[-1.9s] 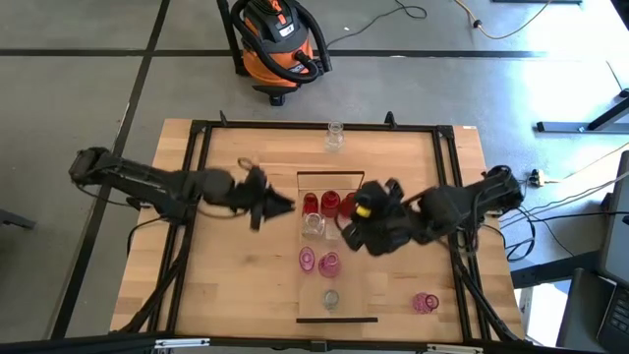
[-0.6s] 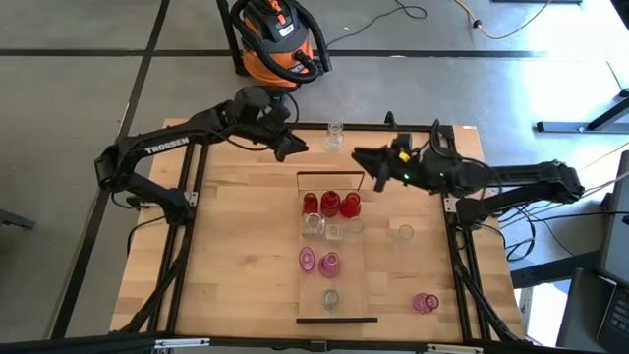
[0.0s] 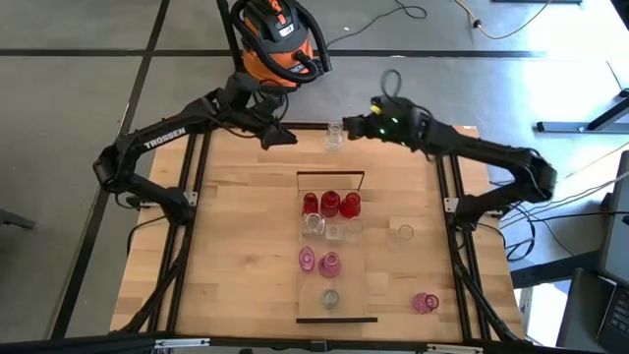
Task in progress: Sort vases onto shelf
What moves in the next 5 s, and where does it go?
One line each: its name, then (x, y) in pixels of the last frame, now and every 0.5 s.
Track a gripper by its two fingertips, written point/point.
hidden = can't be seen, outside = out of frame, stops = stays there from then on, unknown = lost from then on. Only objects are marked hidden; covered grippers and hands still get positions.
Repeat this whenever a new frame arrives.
robot's left gripper: (296, 139)/(297, 143) (296, 141)/(297, 144) (298, 146)/(299, 150) (298, 149)/(299, 153) (300, 154)/(300, 158) (299, 158)/(299, 162) (297, 169)/(296, 174) (294, 173)/(293, 178) stops
robot's right gripper: (344, 120)/(348, 119) (340, 109)/(347, 109) (337, 119)/(352, 120) (334, 128)/(348, 129) (337, 127)/(344, 128) (332, 131)/(339, 133) (330, 129)/(337, 133) (328, 132)/(334, 135) (332, 123)/(338, 127) (332, 128)/(338, 132) (332, 130)/(337, 133)

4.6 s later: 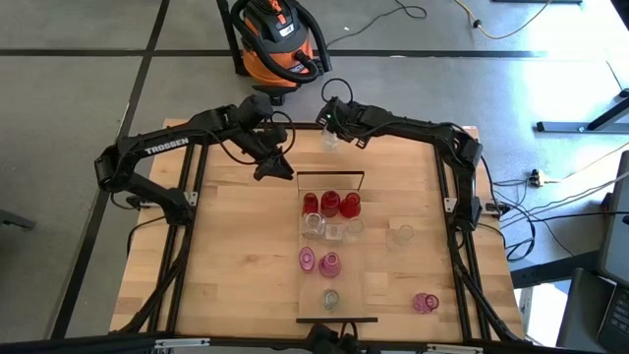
clear ribbed glass vase: (329, 137) (327, 140) (325, 142) (323, 137) (340, 142) (365, 154) (382, 175) (390, 208) (378, 243) (367, 276) (359, 285)
robot's left gripper: (293, 173)/(292, 178) (293, 173)/(292, 178) (292, 174)/(291, 179) (292, 172)/(291, 177) (292, 173)/(293, 177) (294, 179)/(295, 184) (297, 176)/(298, 181) (297, 177)/(298, 182) (297, 183)/(298, 189) (286, 202)/(287, 211) (268, 208)/(268, 217)
robot's right gripper: (333, 127)/(339, 131) (332, 132)/(335, 134) (330, 137)/(331, 138) (331, 132)/(332, 132) (338, 128)/(339, 128) (375, 138)/(376, 138) (388, 165)/(389, 165) (396, 200)/(396, 199) (387, 234)/(388, 233) (379, 269)/(379, 268) (360, 276)/(360, 276)

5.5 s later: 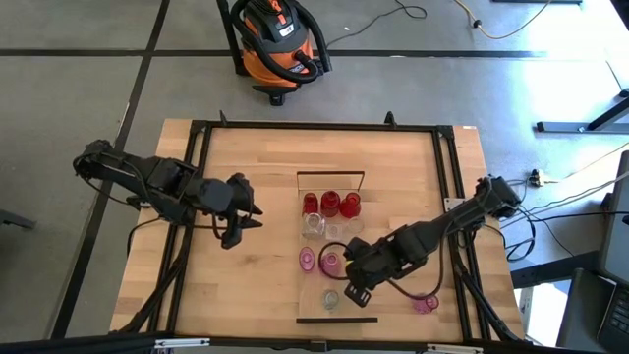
clear ribbed glass vase: (353, 290) (345, 298) (339, 302) (334, 303) stops
small greyish glass vase: (330, 299) (327, 300) (318, 302) (312, 302) (308, 302) stops
robot's right gripper: (358, 281)/(359, 280) (353, 288)/(354, 288) (346, 294)/(346, 293) (337, 298)/(338, 297) (337, 294)/(338, 293) (340, 292)/(340, 291) (342, 296)/(342, 295) (343, 294)/(344, 293) (342, 295)/(344, 292) (335, 298)/(340, 290) (331, 298)/(335, 290)

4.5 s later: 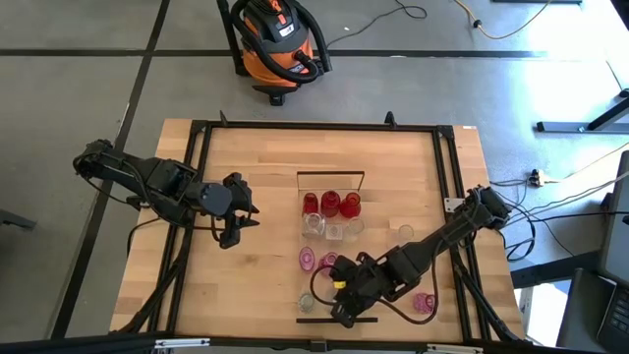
clear smooth glass vase: (401, 236) (401, 236) (401, 236) hidden hidden (401, 236) (399, 237) (397, 239) (389, 255) (377, 279) (367, 295)
robot's right gripper: (335, 298)/(340, 290) (331, 298)/(335, 290) (330, 294)/(334, 286) (345, 265)/(351, 258) (388, 238)/(396, 235) (409, 233)/(418, 232) (403, 232)/(412, 233) (405, 238)/(406, 238) (400, 251)/(400, 250) (379, 271)/(379, 271) (374, 291)/(374, 291)

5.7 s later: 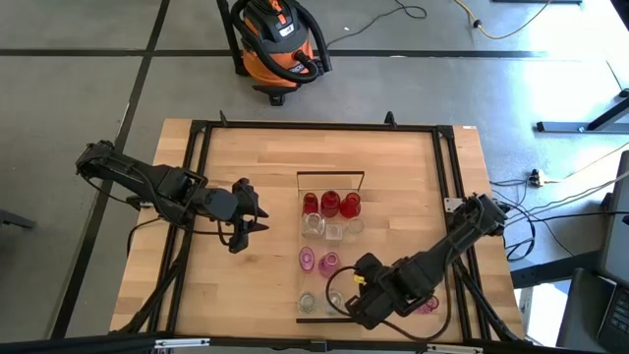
robot's right gripper: (368, 293)/(368, 293) (365, 294)/(365, 294) (361, 297)/(362, 296) (358, 298)/(364, 292) (359, 298)/(365, 292) (361, 298)/(368, 293) (372, 298)/(378, 293) (415, 313)/(423, 310) (425, 310)/(433, 307) (427, 300)/(435, 298) (429, 303)/(437, 300)

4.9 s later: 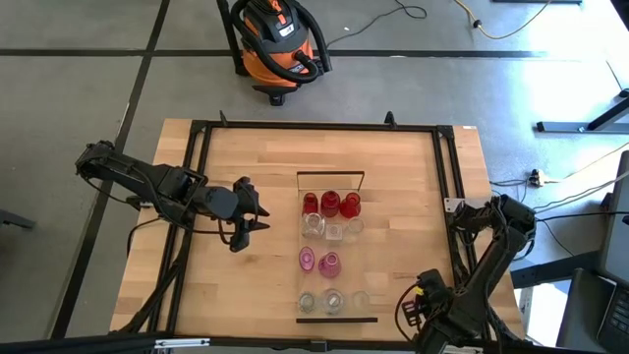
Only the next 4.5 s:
pink glass vase: (422, 305) (417, 310) (410, 290) (374, 253) (361, 257) (349, 262) stops
robot's right gripper: (429, 301)/(437, 299) (424, 308)/(429, 307) (417, 290)/(417, 289) (381, 257)/(381, 257) (365, 260)/(365, 260) (354, 263)/(354, 263) (354, 265)/(356, 264) stops

